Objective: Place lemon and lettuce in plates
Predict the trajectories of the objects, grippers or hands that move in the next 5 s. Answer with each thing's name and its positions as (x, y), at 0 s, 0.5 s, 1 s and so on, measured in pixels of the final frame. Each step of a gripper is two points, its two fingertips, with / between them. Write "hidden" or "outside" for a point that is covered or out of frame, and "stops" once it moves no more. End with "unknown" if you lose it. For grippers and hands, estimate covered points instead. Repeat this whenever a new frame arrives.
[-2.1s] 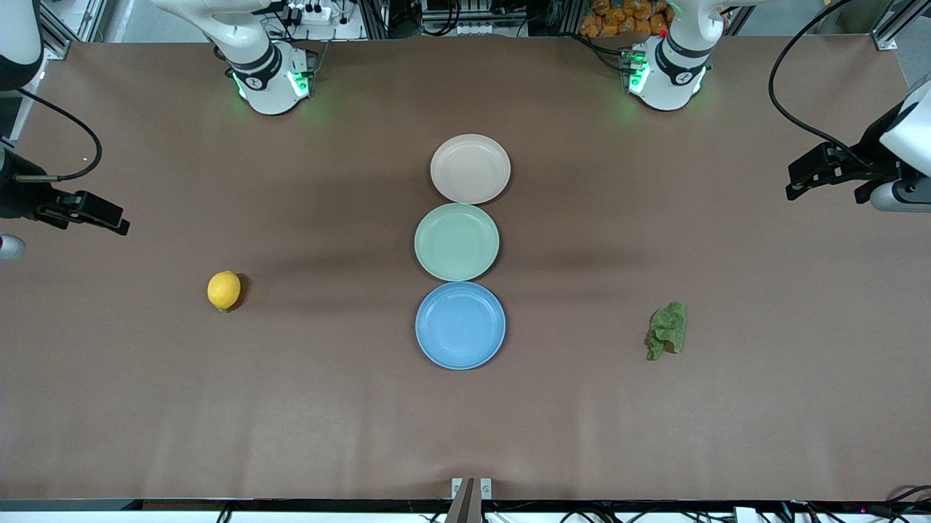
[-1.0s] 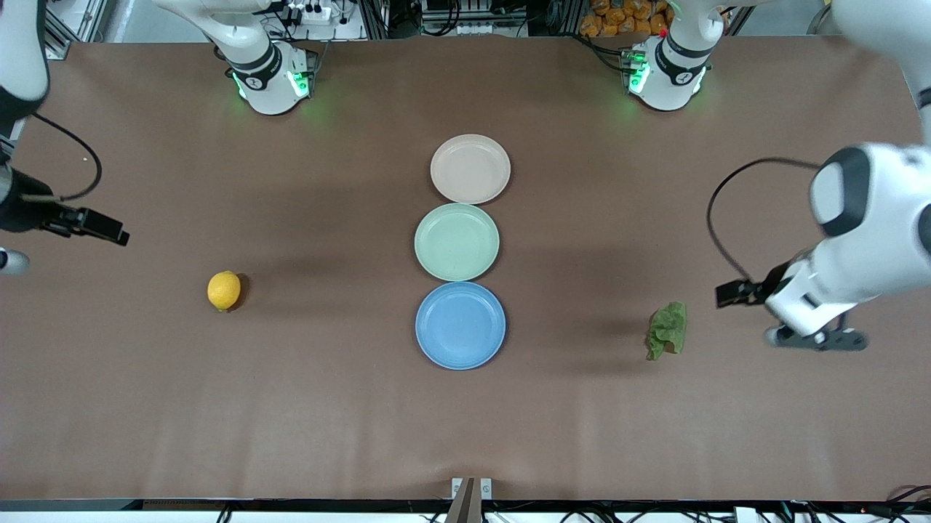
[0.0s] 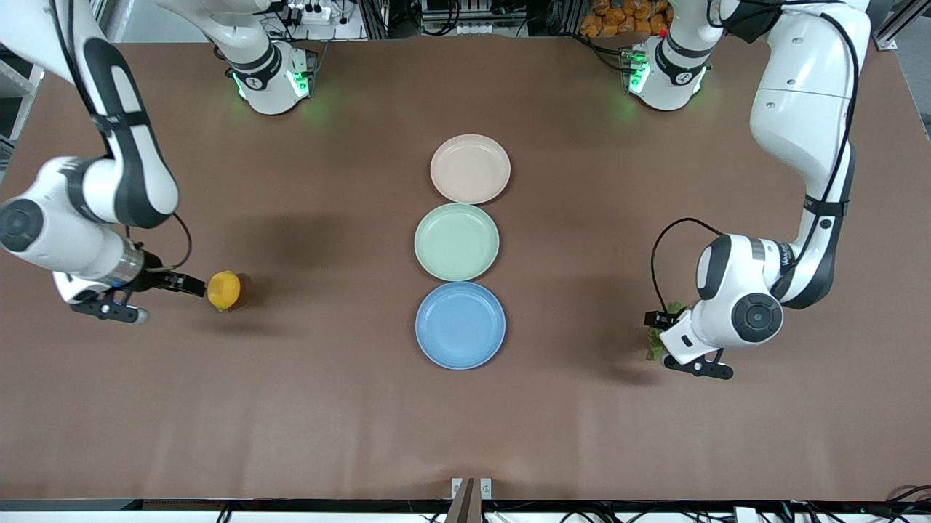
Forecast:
yellow lemon: (224, 291) (224, 291) (224, 291) (229, 292) (232, 305) (283, 326) (369, 339) (430, 341) (453, 337) stops
green lettuce leaf: (666, 330) (667, 330) (667, 330) (678, 335) (674, 293) (605, 227) (545, 177) (506, 169) (485, 174) (471, 177) (473, 175)
robot's left gripper: (652, 324)/(692, 331) (654, 326)/(688, 332) (661, 328)/(679, 331) (680, 336)/(682, 336) (680, 292)/(682, 292) (608, 217)/(611, 217) (549, 149)/(552, 148) (503, 154)/(505, 153) (473, 157)/(475, 157) (463, 162)/(465, 162) (457, 171)/(471, 166)
robot's right gripper: (164, 285)/(202, 292) (192, 291)/(226, 298) (202, 289)/(236, 297) (218, 291)/(241, 296) (217, 306)/(242, 308) (268, 327)/(293, 332) (360, 340)/(383, 350) (424, 340)/(443, 355) (444, 330)/(462, 347) (443, 328)/(462, 346) (432, 331)/(458, 353)

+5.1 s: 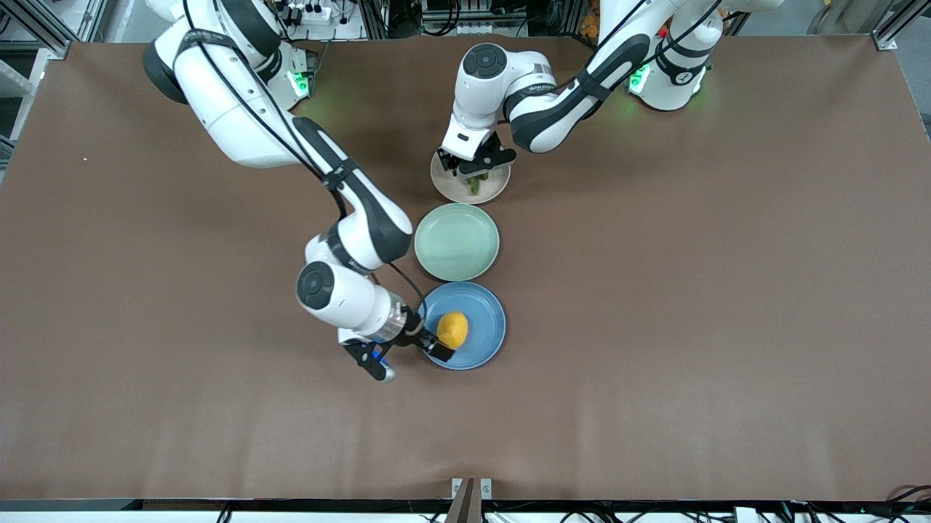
robot's left gripper: (454, 171)/(472, 166) (464, 188)/(502, 176) (512, 212)/(558, 204) (610, 266)/(662, 260) (665, 276)/(720, 273) (738, 255)/(795, 256) (746, 240)/(805, 241) (763, 219)/(825, 218) stops
robot's right gripper: (425, 331)/(452, 353) (340, 328)/(377, 344) (220, 324)/(262, 336) (106, 268)/(154, 279) (39, 216)/(94, 218) (53, 221)/(113, 218) (57, 212)/(116, 212) stops

